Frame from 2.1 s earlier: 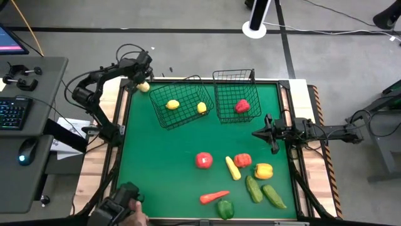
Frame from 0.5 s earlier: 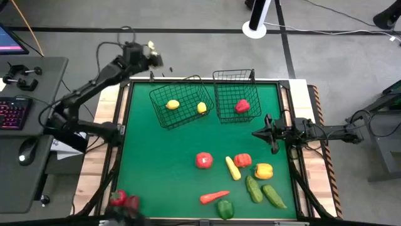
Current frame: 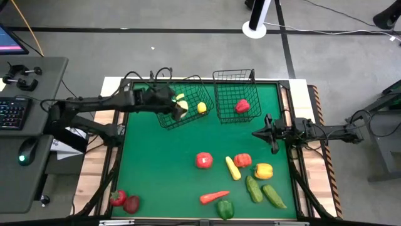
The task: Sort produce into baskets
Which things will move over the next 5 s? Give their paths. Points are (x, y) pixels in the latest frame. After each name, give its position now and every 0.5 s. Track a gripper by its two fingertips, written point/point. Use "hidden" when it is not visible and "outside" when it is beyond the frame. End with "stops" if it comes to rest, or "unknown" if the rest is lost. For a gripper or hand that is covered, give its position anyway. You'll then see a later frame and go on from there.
pale yellow mango: (182, 109) (186, 108) (191, 107) (191, 108) (192, 109) (194, 112) stops
yellow lemon: (202, 108) (202, 108) (202, 108) (202, 108) (203, 112) (205, 116) stops
robot's left gripper: (180, 105)/(187, 110) (175, 105)/(182, 111) (174, 108)/(175, 108) (206, 100)/(206, 100) (212, 103)/(212, 103) (209, 117)/(209, 117) (207, 89)/(207, 89) (185, 74)/(185, 74) (174, 74)/(174, 74) (170, 66)/(170, 66) (166, 62)/(166, 62)
robot's right gripper: (252, 134)/(252, 134) (252, 134)/(252, 134) (252, 134)/(252, 134) (252, 134)/(252, 134) (252, 134)/(252, 134) (252, 134)/(252, 134) (252, 134)/(252, 134) (252, 134)/(252, 134) (282, 91)/(282, 91) (258, 120)/(258, 120) (266, 141)/(266, 141)

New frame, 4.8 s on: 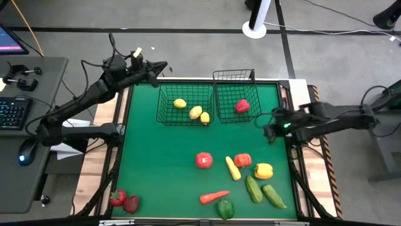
dark slender vegetable: (274, 133) hidden (274, 133) (274, 133) (264, 131) (251, 113) (243, 86) (231, 109) stops
yellow corn cob: (233, 168) (233, 168) (233, 168) (233, 168) (233, 168) (233, 168) (233, 168) (233, 168) (233, 168) (233, 168) (239, 127)
robot's left gripper: (167, 63)/(167, 63) (166, 61)/(166, 61) (166, 61)/(166, 61) (166, 61)/(166, 61) (166, 61)/(166, 61) (165, 61)/(165, 61) (165, 61)/(165, 61) (165, 62)/(165, 62) (164, 61)/(164, 61) (164, 62)/(164, 62) (176, 70)/(176, 70)
robot's right gripper: (264, 136)/(264, 136) (266, 141)/(271, 141) (266, 136)/(277, 137) (271, 137)/(278, 138) (269, 146)/(271, 146) (244, 109)/(245, 109) (238, 90)/(244, 89) (232, 128)/(239, 125) (233, 182)/(241, 175) (232, 180)/(240, 174) (235, 159)/(237, 158)

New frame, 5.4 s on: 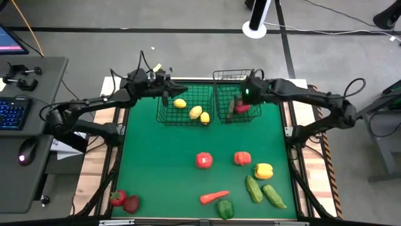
yellow corn cob: (245, 86) (222, 93) (222, 93) (222, 93) (222, 93) (222, 93) (222, 93) (222, 93) (222, 93) (222, 93) hidden
red-yellow pomegranate: (204, 160) (204, 160) (204, 160) (204, 160) (204, 160) (204, 160) hidden hidden (211, 121) (219, 82) (190, 101)
robot's left gripper: (188, 89)/(188, 89) (191, 92)/(191, 92) (196, 118)/(196, 118) (195, 149)/(195, 149) (183, 171)/(183, 171) (180, 170)/(180, 170) (181, 169)/(181, 169) (172, 135)/(172, 135) (169, 129)/(169, 129) (172, 131)/(172, 131) (151, 114)/(151, 114)
robot's right gripper: (242, 100)/(245, 99) (233, 112)/(242, 109) (249, 153)/(258, 148) (223, 163)/(233, 159) (208, 172)/(213, 162) (200, 169)/(201, 156) (202, 170)/(203, 157) (204, 162)/(205, 153) (203, 122)/(206, 115) (231, 81)/(231, 73) (185, 101)/(192, 97)

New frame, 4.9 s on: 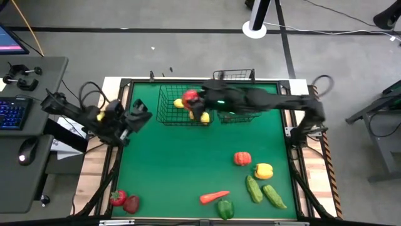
pale yellow mango: (195, 112) (195, 112) (195, 112) (195, 112) (195, 112) (195, 112) (196, 111) (200, 106) stops
red-yellow pomegranate: (191, 100) (184, 104) (186, 104) (208, 112) (211, 115) (206, 97) (195, 110) (182, 116) stops
robot's left gripper: (152, 115)/(152, 115) (158, 122)/(158, 122) (160, 122)/(160, 122) (162, 122)/(162, 122) (162, 122)/(162, 122) (162, 122)/(162, 122) (163, 121)/(163, 121) (164, 121)/(164, 121) stops
robot's right gripper: (189, 100)/(196, 95) (181, 102)/(189, 98) (184, 107)/(185, 99) (234, 118)/(218, 101) (210, 110)/(205, 96) (204, 93)/(214, 88) (189, 98)/(200, 92) (202, 108)/(212, 98) (232, 148)/(245, 137) (243, 157)/(258, 149) (238, 155)/(252, 152)

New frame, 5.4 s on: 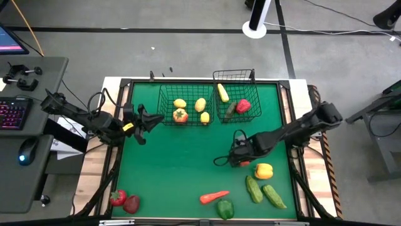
small orange-red pumpkin: (242, 159) (242, 159) (237, 105) (235, 109) (233, 112) (233, 114) stops
robot's right gripper: (236, 163)/(249, 158) (233, 162)/(246, 155) (231, 110)/(245, 107) (232, 91)/(246, 89) (228, 99)/(243, 94) (230, 123)/(242, 115) (255, 168)/(268, 156) (266, 181)/(269, 163) (263, 181)/(266, 164) (256, 178)/(260, 165) (250, 167)/(254, 157)

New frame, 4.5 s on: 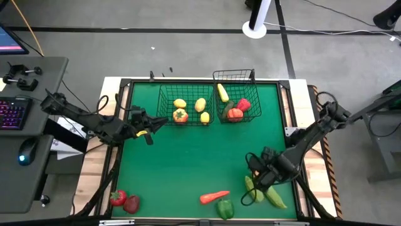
yellow bell pepper: (263, 174) (264, 175) (263, 175) (263, 175) (262, 175) hidden hidden hidden hidden (252, 161) hidden
robot's right gripper: (256, 178)/(260, 165) (250, 167)/(254, 157) (262, 181)/(265, 171) (262, 177)/(265, 167) (256, 177)/(260, 168) (258, 182)/(262, 167) (260, 182)/(267, 170) (257, 184)/(264, 171) (256, 185)/(265, 174) (248, 175)/(255, 165) (229, 110)/(241, 104)

